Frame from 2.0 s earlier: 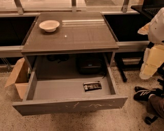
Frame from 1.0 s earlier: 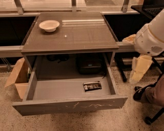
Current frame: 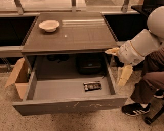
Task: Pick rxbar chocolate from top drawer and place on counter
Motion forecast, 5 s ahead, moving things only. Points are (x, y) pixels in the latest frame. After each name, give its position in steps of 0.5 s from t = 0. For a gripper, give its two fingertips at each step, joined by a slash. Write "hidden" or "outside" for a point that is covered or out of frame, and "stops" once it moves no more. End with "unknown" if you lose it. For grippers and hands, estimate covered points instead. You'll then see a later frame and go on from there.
robot gripper with yellow fingers: (105, 52)/(119, 85) (100, 57)/(111, 90) (95, 63)/(105, 90) (92, 69)/(100, 89) (90, 72)/(97, 90) (88, 76)/(95, 91) (87, 79)/(92, 91) (87, 78)/(96, 95) (87, 79)/(96, 95) (88, 81)/(93, 93) (88, 83)/(91, 91)

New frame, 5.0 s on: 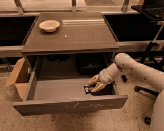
black rxbar chocolate bar: (93, 88) (93, 88) (93, 87) (97, 80) (98, 77) (99, 67) (101, 57) (99, 54) (97, 46) (94, 39) (93, 35)
robot gripper with yellow fingers: (88, 83)/(91, 91) (88, 83)/(91, 91) (88, 82)/(91, 90) (92, 75)/(95, 83) (93, 72)/(97, 81) (94, 63)/(98, 72) (94, 53)/(99, 62) (93, 50)/(98, 59) (91, 41)/(95, 51) (89, 34)/(93, 43) (88, 30)/(91, 39)

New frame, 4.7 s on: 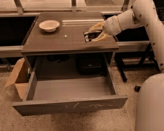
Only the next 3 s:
black rxbar chocolate bar: (94, 36) (93, 35) (92, 33) (91, 31) (90, 30) (90, 31) (91, 37)
robot gripper with yellow fingers: (89, 31)/(92, 40) (88, 29)/(91, 39) (88, 27)/(89, 37) (87, 26)/(87, 35) (86, 24)/(86, 33) (88, 22)/(86, 33) (90, 18)/(87, 35)

